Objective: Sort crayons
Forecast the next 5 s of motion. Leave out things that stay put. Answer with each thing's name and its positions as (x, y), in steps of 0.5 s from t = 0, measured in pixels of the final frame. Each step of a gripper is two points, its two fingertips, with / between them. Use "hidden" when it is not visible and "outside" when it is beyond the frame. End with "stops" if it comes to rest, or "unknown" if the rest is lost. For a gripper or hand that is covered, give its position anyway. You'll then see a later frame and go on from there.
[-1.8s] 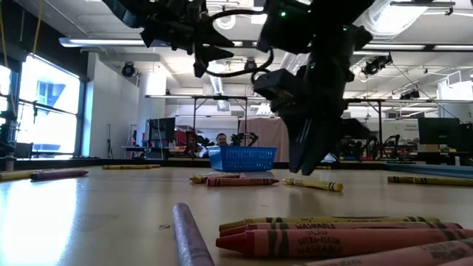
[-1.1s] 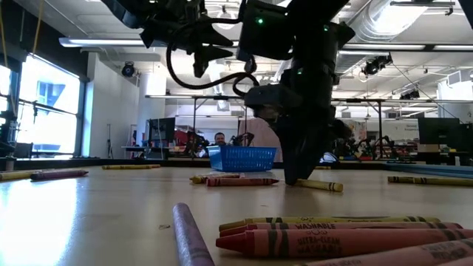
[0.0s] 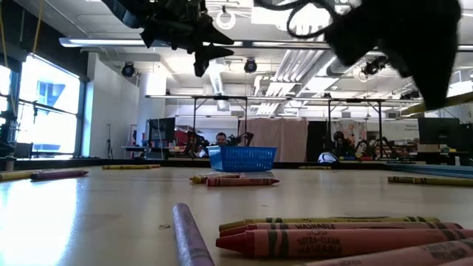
yellow crayon: (417, 180) (417, 180) (417, 180) (417, 180) (417, 180) (417, 180) (417, 180) (417, 180) (417, 180) (414, 180) (411, 171)
robot's right gripper: (442, 107)/(442, 108) outside outside outside (439, 123)/(443, 121) (398, 152)/(404, 149) (392, 159)/(396, 159) (392, 159)/(394, 159) (409, 185)/(411, 183) (407, 188)/(408, 187) (408, 180)/(408, 180)

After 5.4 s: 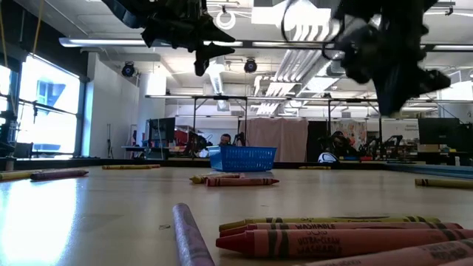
yellow crayon: (446, 183) (446, 183) (446, 183) (446, 183) (446, 183) (446, 183) (446, 183) (446, 183) (439, 139) (426, 66) hidden
robot's left gripper: (233, 51)/(234, 43) (231, 57)/(231, 49) (231, 56)/(231, 49) (231, 56)/(231, 49) (231, 56)/(231, 48) (231, 57)/(231, 49) (230, 57)/(231, 49) (230, 57)/(231, 49) (230, 57)/(231, 49) (229, 59)/(230, 51) (228, 61)/(228, 54)
robot's right gripper: (388, 115)/(389, 116) outside outside outside outside (450, 149)/(456, 149) (447, 162)/(454, 162) outside outside (419, 69)/(421, 71) outside

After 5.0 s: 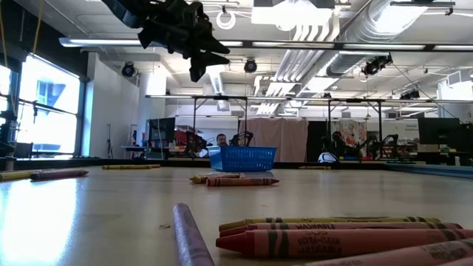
red crayon: (242, 182) (242, 182) (242, 182) (242, 182) (242, 182) (242, 182) (242, 182) (242, 182) (242, 182) (242, 182) (253, 174)
robot's left gripper: (228, 61)/(228, 54) (228, 61)/(228, 54) (228, 61)/(229, 53) (230, 71)/(232, 64) (188, 103)/(189, 97) (197, 99)/(200, 94) (211, 132)/(221, 126) (241, 138)/(250, 132) (240, 149)/(244, 147) (231, 171)/(236, 171) (228, 191)/(232, 193)
robot's right gripper: outside outside outside (435, 106)/(438, 112) (315, 125)/(322, 128) (310, 125)/(316, 129) (350, 100)/(352, 104) (355, 100)/(355, 103) (357, 103)/(358, 105) (360, 105)/(360, 106) (367, 87)/(367, 90)

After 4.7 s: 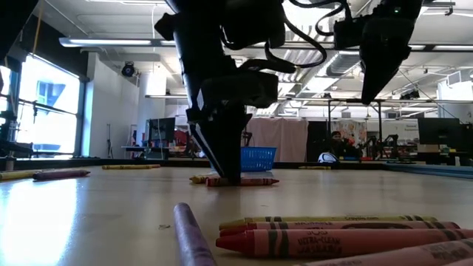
red crayon: (242, 182) (260, 169) (277, 157) (280, 133) (264, 105) (232, 140) hidden hidden hidden hidden hidden
robot's left gripper: (230, 184)/(234, 185) (227, 193)/(229, 194) (235, 188)/(235, 188) (270, 120)/(270, 120) (256, 107)/(256, 107) (226, 141)/(226, 141) (226, 143)/(228, 143) (252, 118)/(255, 111) (225, 135)/(230, 134) (208, 160)/(215, 160) (207, 166)/(215, 167)
robot's right gripper: (365, 103)/(365, 104) (367, 72)/(367, 75) (372, 52)/(372, 57) (374, 57)/(374, 60) (372, 57)/(374, 60) (368, 57)/(371, 60) (368, 57)/(371, 60) (371, 60)/(374, 62) (373, 61)/(377, 64) (377, 64)/(380, 66) (379, 65)/(381, 66)

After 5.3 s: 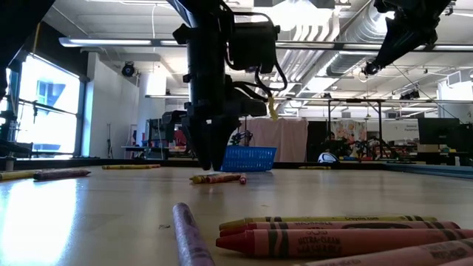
yellow crayon: (211, 177) (211, 177) (198, 177) (201, 177) (223, 149) hidden hidden hidden hidden hidden hidden
robot's left gripper: (208, 168)/(215, 169) (210, 169)/(218, 170) (205, 185)/(211, 187) (208, 186)/(208, 186) (234, 144)/(234, 144) (289, 22)/(289, 22) outside outside outside outside outside
robot's right gripper: (379, 64)/(381, 66) (379, 64)/(381, 66) (379, 64)/(381, 66) (379, 64)/(381, 66) (378, 64)/(382, 67) (334, 55)/(338, 59) (296, 11)/(299, 22) outside/(283, 8) outside/(283, 7) outside/(281, 1) outside

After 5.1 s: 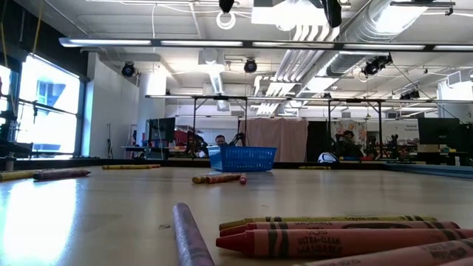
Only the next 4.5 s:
robot's left gripper: outside outside outside (283, 1)/outside (280, 7)/(285, 1) (282, 4)/outside (284, 2)/outside (285, 4)/outside (216, 88)/(222, 85) (211, 116)/(217, 115)
robot's right gripper: outside (301, 0)/(301, 1) outside outside outside outside outside outside outside outside

